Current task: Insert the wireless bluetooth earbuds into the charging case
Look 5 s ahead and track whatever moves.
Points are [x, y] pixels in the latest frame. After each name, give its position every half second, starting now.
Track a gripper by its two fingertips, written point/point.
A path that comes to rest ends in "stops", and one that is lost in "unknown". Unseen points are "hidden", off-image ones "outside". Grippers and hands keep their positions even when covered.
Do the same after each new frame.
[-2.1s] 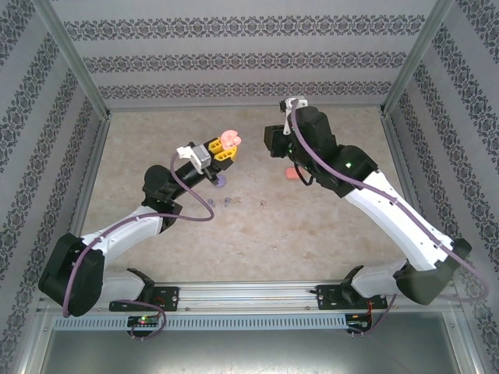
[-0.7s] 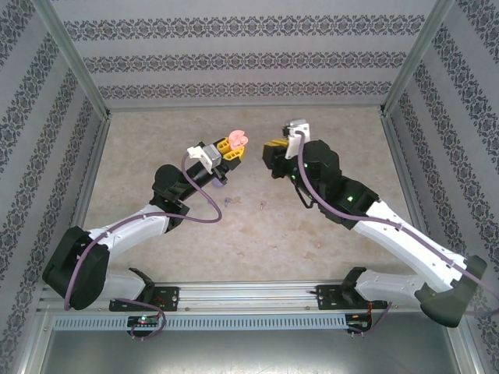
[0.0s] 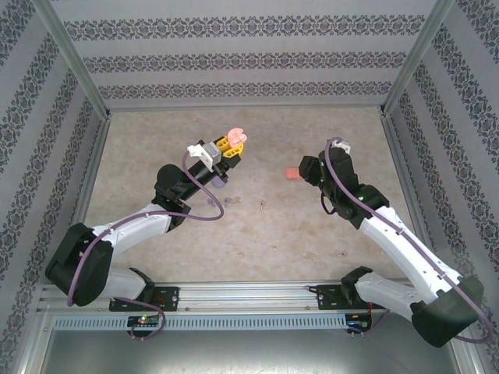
round pink charging case: [236, 138] [242, 143] [246, 145] [248, 145] [250, 144] [251, 141] [245, 140] [239, 139] [235, 139] [239, 144] [249, 144]
pink earbud: [343, 253] [343, 253] hidden hidden hidden hidden hidden hidden hidden hidden [261, 137]
robot's left gripper: [239, 140]/[242, 144] [244, 145]/[247, 148] [248, 148]/[251, 151] [249, 149]/[252, 152] [252, 146]/[255, 149] [254, 143]/[257, 146] [253, 143]/[256, 146] [241, 139]/[245, 142] [235, 140]/[239, 143] [239, 145]/[242, 149] [252, 147]/[254, 151]
robot's right gripper: [307, 161]/[321, 166] [336, 207]/[351, 222] [338, 233]/[347, 248] [339, 245]/[347, 259] [340, 247]/[346, 258] [340, 249]/[343, 255] [336, 234]/[338, 237] [295, 204]/[297, 205] [283, 179]/[286, 180] [277, 133]/[280, 133] [264, 127]/[267, 126]

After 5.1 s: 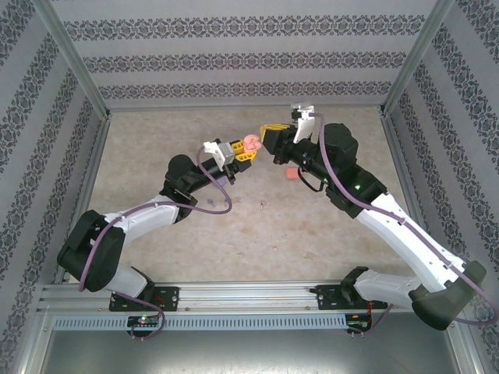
round pink charging case: [251, 143] [253, 142] [255, 143] [256, 143] [257, 143] [257, 144] [256, 143] [250, 143] [235, 145] [225, 144] [222, 143]
pink earbud: [261, 137] [257, 143] [256, 143] [255, 144] [255, 144] hidden hidden [250, 146] [238, 148] [227, 146] [224, 145]
robot's left gripper: [253, 146]/[255, 150] [256, 145]/[258, 149] [258, 146]/[261, 150] [259, 146]/[261, 151] [259, 147]/[261, 152] [259, 148]/[261, 153] [259, 147]/[261, 151] [252, 146]/[255, 150] [237, 148]/[240, 151] [225, 145]/[229, 148] [224, 145]/[228, 149]
robot's right gripper: [262, 130]/[266, 129] [258, 141]/[261, 140] [257, 141]/[260, 139] [256, 143]/[259, 141] [255, 145]/[258, 144] [249, 150]/[256, 145] [248, 140]/[266, 133] [285, 133]/[304, 136] [276, 181]/[293, 188] [261, 192]/[274, 196] [257, 198]/[268, 201]

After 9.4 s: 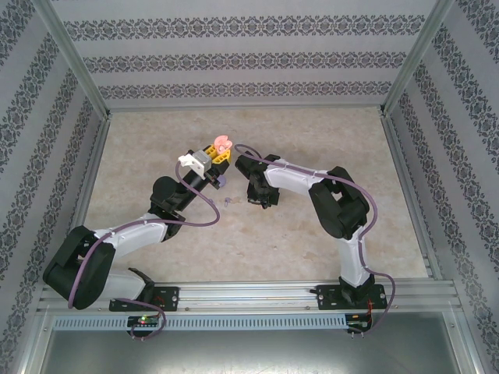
round pink charging case: [222, 144] [224, 143] [229, 143] [239, 142] [248, 140] [250, 143] [251, 143] [252, 144] [252, 145] [254, 146] [257, 150]
pink earbud: [225, 146] [226, 146] [231, 146] [240, 145] [249, 144] [250, 146] [250, 146] [251, 147] hidden hidden [257, 154]
robot's left gripper: [224, 146]/[228, 149] [225, 144]/[229, 147] [230, 144]/[233, 148] [242, 143]/[245, 148] [250, 143]/[253, 148] [253, 146]/[256, 151] [253, 146]/[256, 151] [254, 147]/[257, 152] [255, 149]/[257, 153] [257, 150]/[259, 155] [259, 153]/[261, 157]
robot's right gripper: [261, 203]/[265, 204] [264, 197]/[268, 198] [269, 162]/[273, 162] [277, 124]/[281, 124] [265, 131]/[269, 130] [253, 138]/[257, 138] [254, 139]/[258, 139] [254, 140]/[257, 139] [254, 145]/[257, 144] [255, 138]/[274, 136] [274, 126]/[291, 128]

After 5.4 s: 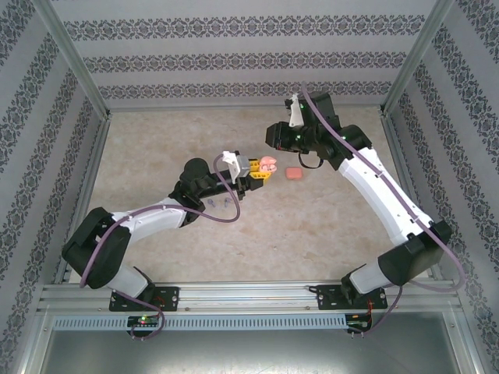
robot's left gripper: [269, 168]/[271, 173] [274, 172]/[276, 177] [274, 167]/[276, 170] [284, 168]/[287, 169] [277, 174]/[280, 173] [271, 176]/[277, 174] [263, 176]/[272, 173] [248, 165]/[261, 164] [230, 143]/[245, 144] [203, 143]/[228, 142] [174, 144]/[204, 138]
robot's right gripper: [268, 137]/[274, 138] [270, 158]/[273, 158] [303, 170]/[310, 173] [307, 181]/[322, 188] [311, 182]/[326, 190] [311, 181]/[327, 190] [309, 176]/[331, 187] [310, 175]/[334, 187] [311, 173]/[337, 185] [296, 165]/[325, 172] [286, 156]/[316, 160]

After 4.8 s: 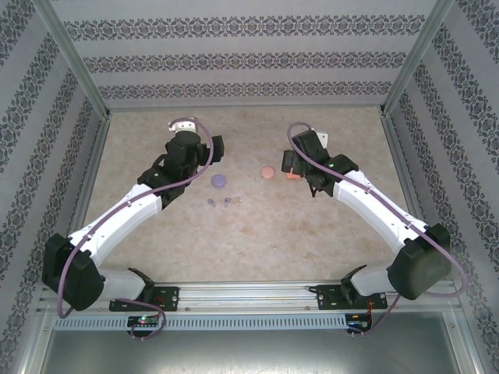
robot's left gripper: [185, 142]/[215, 139] [169, 145]/[199, 138] [147, 152]/[173, 138] [136, 155]/[159, 138] [137, 157]/[159, 141] [137, 157]/[160, 141] [138, 158]/[160, 141] [146, 159]/[168, 143] [176, 161]/[194, 149] [227, 170]/[243, 167] [243, 175]/[258, 176]
robot's right gripper: [292, 160]/[321, 165] [262, 149]/[292, 147] [230, 161]/[252, 160] [212, 179]/[231, 171] [212, 183]/[229, 173] [213, 183]/[228, 175] [214, 183]/[225, 177] [221, 183]/[231, 179] [253, 159]/[265, 162] [273, 167]/[283, 174] [277, 168]/[284, 179]

